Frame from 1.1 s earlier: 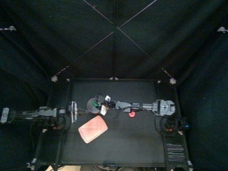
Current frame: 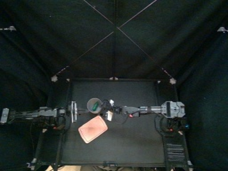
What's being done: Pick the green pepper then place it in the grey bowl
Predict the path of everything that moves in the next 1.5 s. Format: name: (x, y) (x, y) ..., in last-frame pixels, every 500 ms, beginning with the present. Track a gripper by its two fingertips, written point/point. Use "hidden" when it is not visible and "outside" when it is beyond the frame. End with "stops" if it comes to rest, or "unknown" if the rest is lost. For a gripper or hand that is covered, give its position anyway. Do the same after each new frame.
right gripper: (99, 114)/(102, 105) (113, 119)/(113, 111) (116, 119)/(116, 111) (117, 119)/(117, 111)

